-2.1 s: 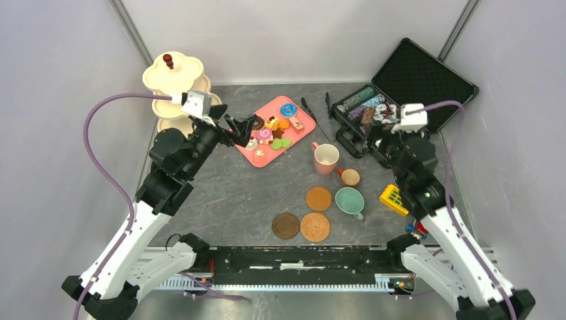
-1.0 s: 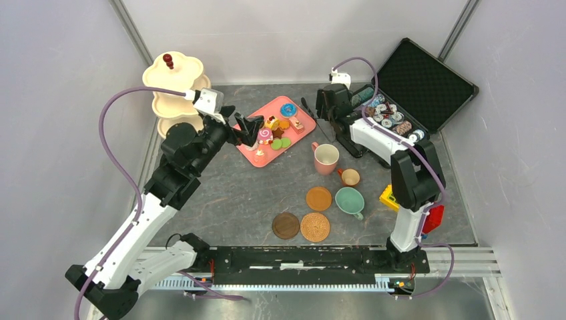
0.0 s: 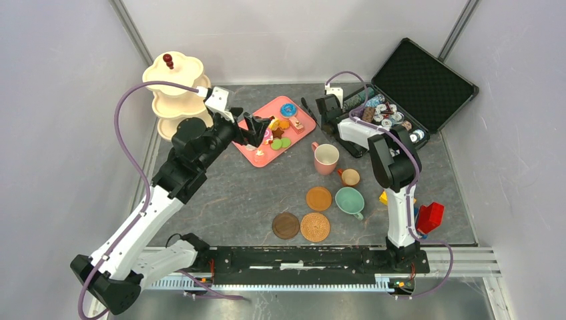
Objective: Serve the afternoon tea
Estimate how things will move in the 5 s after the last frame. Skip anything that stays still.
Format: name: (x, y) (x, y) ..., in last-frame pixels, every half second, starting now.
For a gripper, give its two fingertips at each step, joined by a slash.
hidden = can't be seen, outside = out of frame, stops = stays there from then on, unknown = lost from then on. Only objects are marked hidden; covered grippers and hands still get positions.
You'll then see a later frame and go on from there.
black-tipped tongs: (321, 118) (322, 115) (311, 75) (269, 112) (245, 150) (233, 164) (233, 172) stops
robot's left gripper: (245, 108)/(269, 118) (246, 109)/(270, 119) (241, 108)/(266, 114) (239, 134)/(261, 132) (201, 179)/(222, 163) (193, 182)/(213, 165) (207, 190)/(226, 175) (215, 190)/(234, 176) (225, 197)/(246, 186) (229, 195)/(247, 185) (229, 191)/(245, 182)
robot's right gripper: (331, 124)/(335, 124) (332, 119)/(332, 119) (323, 89)/(323, 89) (283, 120)/(283, 120) (259, 160)/(259, 160) (247, 179)/(247, 179) (245, 187)/(249, 186) (259, 178)/(282, 167) (313, 155)/(338, 149) stops

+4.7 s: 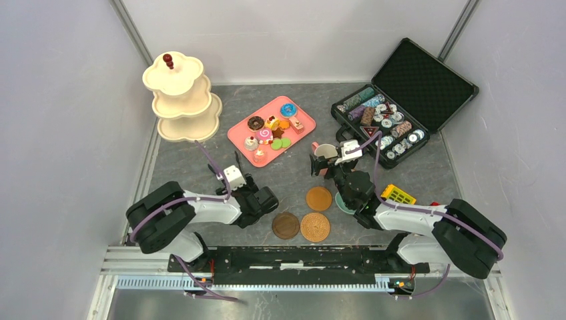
black-tipped tongs: (234, 177) (233, 177) (228, 172) (224, 166) (222, 148) (237, 140) (255, 127) (261, 123) stops
robot's left gripper: (229, 193)/(246, 183) (230, 189)/(244, 181) (230, 188)/(243, 181) (220, 178)/(233, 172) (212, 155)/(227, 152) (231, 148)/(245, 148) (250, 129)/(262, 129) (259, 124)/(269, 125) (258, 122)/(268, 124) (258, 126)/(267, 129) (260, 129)/(268, 132)
robot's right gripper: (311, 153)/(336, 146) (311, 153)/(335, 147) (311, 154)/(335, 148) (311, 154)/(335, 148) (310, 155)/(335, 148) (305, 152)/(330, 144) (333, 104)/(363, 99) (347, 99)/(374, 96) (346, 111)/(372, 106) stops

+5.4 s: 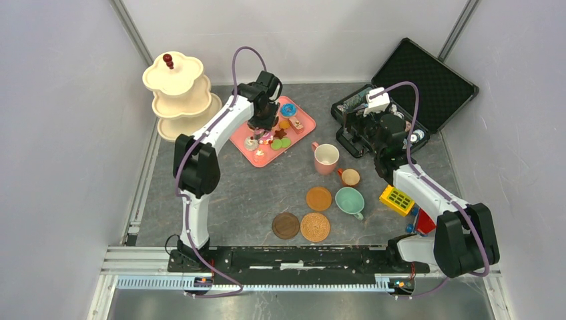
black-tipped tongs: (264, 126) (260, 120) (260, 116) (266, 119) (268, 120) (268, 121) (268, 121) (266, 120) (259, 115) (248, 111) (234, 107)
robot's left gripper: (260, 129)/(268, 131) (254, 119)/(263, 122) (255, 116)/(263, 118) (264, 122)/(272, 123) (263, 123)/(274, 125) (261, 124)/(274, 127) (261, 125)/(273, 127) (263, 125)/(273, 126) (256, 118)/(265, 119) (238, 118)/(247, 119) (224, 110)/(232, 111)

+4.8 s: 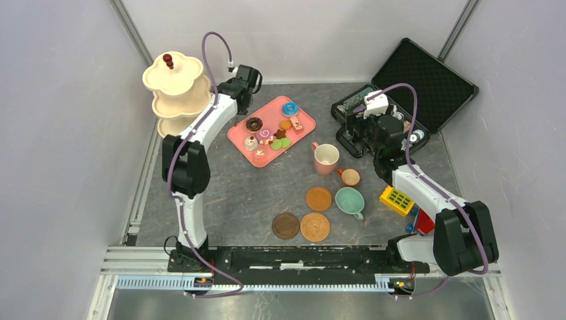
black-tipped tongs: (238, 108) (232, 107) (228, 108) (224, 110) (224, 110) (233, 111) (253, 111) (260, 129) (261, 139) stops
robot's left gripper: (226, 111)/(234, 111) (222, 112)/(230, 113) (215, 111)/(223, 112) (213, 113)/(221, 114) (212, 113)/(223, 114) (222, 114)/(232, 115) (247, 113)/(258, 115) (255, 133)/(267, 134) (252, 146)/(265, 147) stops

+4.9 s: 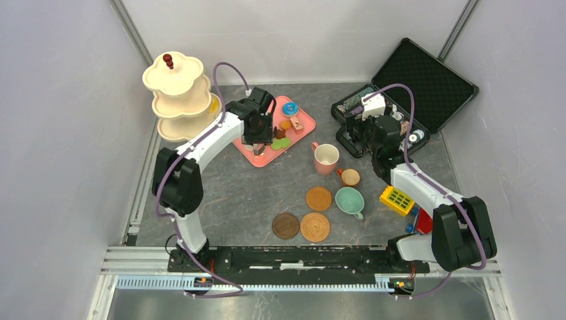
black-tipped tongs: (260, 137) (259, 138) (259, 139) (258, 131) (234, 133) (221, 132) (217, 130) (215, 128) (213, 127) (215, 130) (218, 133)
robot's left gripper: (254, 144)/(268, 143) (255, 145)/(265, 145) (257, 145)/(263, 145) (257, 134)/(264, 134) (234, 133)/(241, 133) (211, 142)/(217, 141) (212, 135)/(219, 134) (210, 132)/(216, 131) (205, 126)/(211, 125) (209, 136)/(214, 135) (217, 138)/(223, 137)
robot's right gripper: (350, 120)/(376, 113) (350, 120)/(376, 113) (341, 121)/(367, 113) (338, 124)/(363, 116) (334, 123)/(359, 117) (333, 123)/(358, 116) (330, 124)/(355, 118) (328, 127)/(352, 120) stops

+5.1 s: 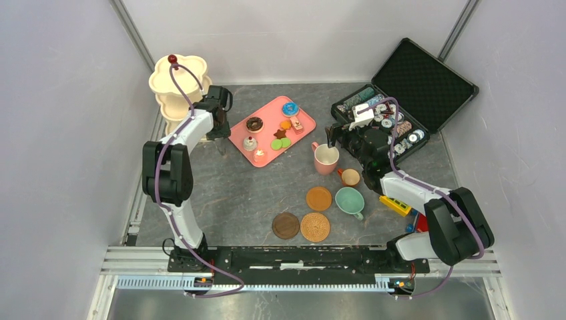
black-tipped tongs: (218, 134) (221, 134) (232, 132) (242, 141) (245, 148) (243, 148) (241, 148) (234, 147) (210, 152) (189, 151) (184, 142)
robot's left gripper: (216, 139)/(225, 137) (214, 138)/(226, 136) (228, 131)/(240, 129) (235, 144)/(248, 143) (238, 154)/(251, 153) (238, 159)/(249, 158) (238, 158)/(247, 158) (233, 150)/(242, 149) (209, 158)/(219, 156) (189, 155)/(196, 150) (185, 150)/(191, 144)

